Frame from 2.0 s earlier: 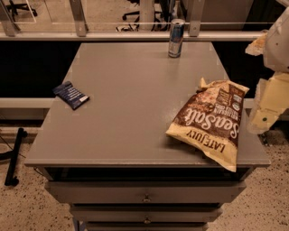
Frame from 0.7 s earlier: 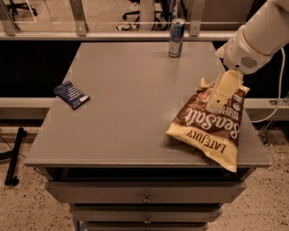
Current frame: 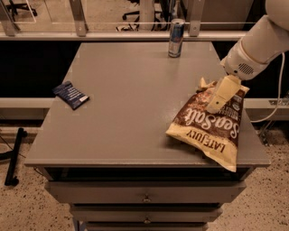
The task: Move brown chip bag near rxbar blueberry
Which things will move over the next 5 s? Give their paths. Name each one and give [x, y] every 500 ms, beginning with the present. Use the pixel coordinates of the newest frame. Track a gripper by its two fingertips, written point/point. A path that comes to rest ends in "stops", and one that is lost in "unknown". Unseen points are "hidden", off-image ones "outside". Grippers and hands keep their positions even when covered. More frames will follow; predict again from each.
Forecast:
brown chip bag: [212, 120] [212, 119] [211, 116] [213, 106] [215, 97] [216, 88] [213, 79] [213, 64] [201, 57] [186, 57] [168, 66]
robot gripper with yellow fingers: [210, 111]/[221, 63] [209, 107]/[216, 76] [208, 98]/[209, 88] [212, 85]/[213, 77] [217, 72]/[216, 66] [219, 61]/[218, 57] [217, 53]/[217, 49] [217, 40]/[217, 36] [209, 34]/[208, 30] [195, 34]/[194, 30] [176, 40]/[175, 36]

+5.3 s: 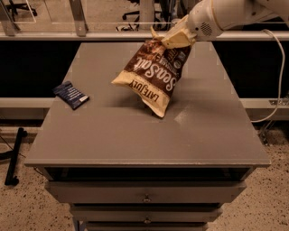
brown chip bag: [155, 72] [144, 77] [135, 81] [128, 81] [122, 79] [119, 78] [118, 79] [120, 81] [122, 83] stops
robot gripper with yellow fingers: [163, 45]/[163, 41] [150, 50]/[149, 46] [139, 55]/[138, 51] [132, 54]/[131, 50] [126, 52]/[124, 48] [123, 51]/[121, 47] [121, 52]/[120, 48] [124, 60]/[124, 37] [126, 68]/[129, 26] [155, 67]/[166, 26] [183, 66]/[203, 27]

